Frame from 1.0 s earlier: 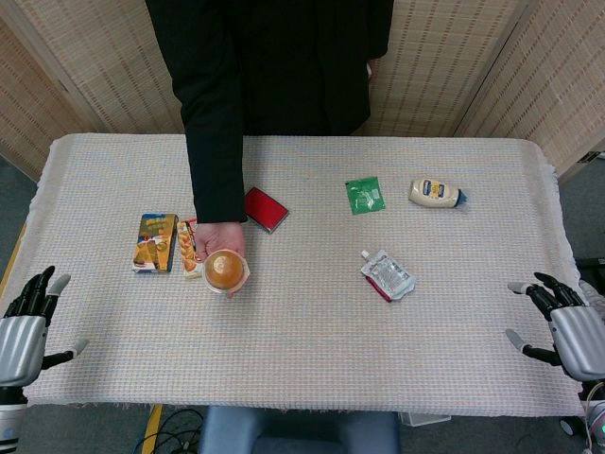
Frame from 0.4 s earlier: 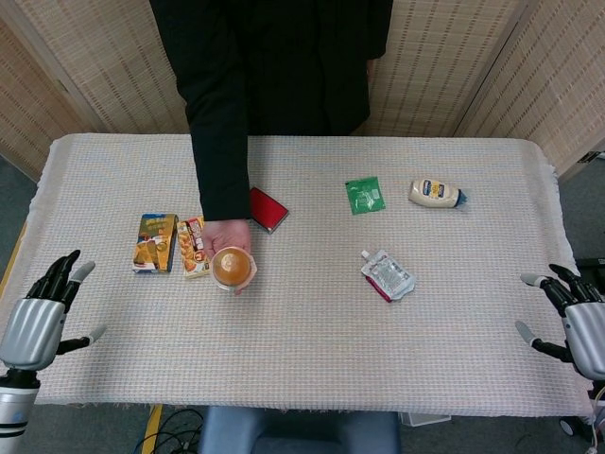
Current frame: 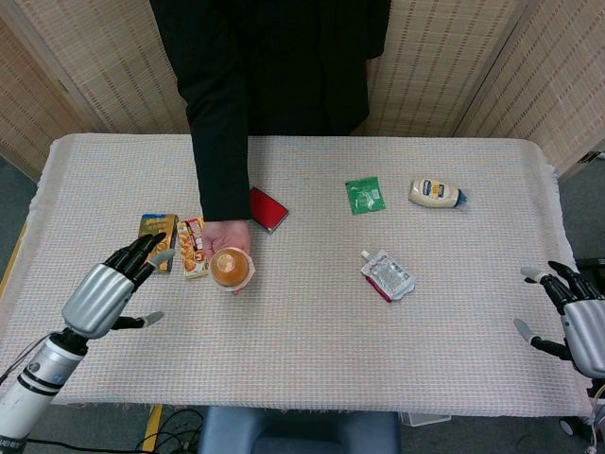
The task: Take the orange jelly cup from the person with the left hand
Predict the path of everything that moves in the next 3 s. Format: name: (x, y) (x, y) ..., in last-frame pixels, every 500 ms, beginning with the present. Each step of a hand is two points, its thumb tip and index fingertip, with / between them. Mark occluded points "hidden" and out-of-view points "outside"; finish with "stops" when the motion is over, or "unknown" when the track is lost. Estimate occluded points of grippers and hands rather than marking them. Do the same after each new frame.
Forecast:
orange jelly cup: (231, 268) (233, 269) (233, 268) (233, 266) (219, 267) (188, 286) (184, 304)
left robot hand: (163, 314)/(174, 252) (215, 306)/(244, 252) (224, 289)/(250, 244) (231, 285)/(250, 248) (219, 285)/(233, 251) (190, 303)/(201, 271) (186, 319)/(197, 290)
person's outstretched hand: (208, 259)/(226, 286) (210, 259)/(228, 286) (211, 259)/(229, 286) (212, 258)/(231, 284) (210, 259)/(229, 285) (216, 258)/(234, 284) (220, 258)/(236, 282)

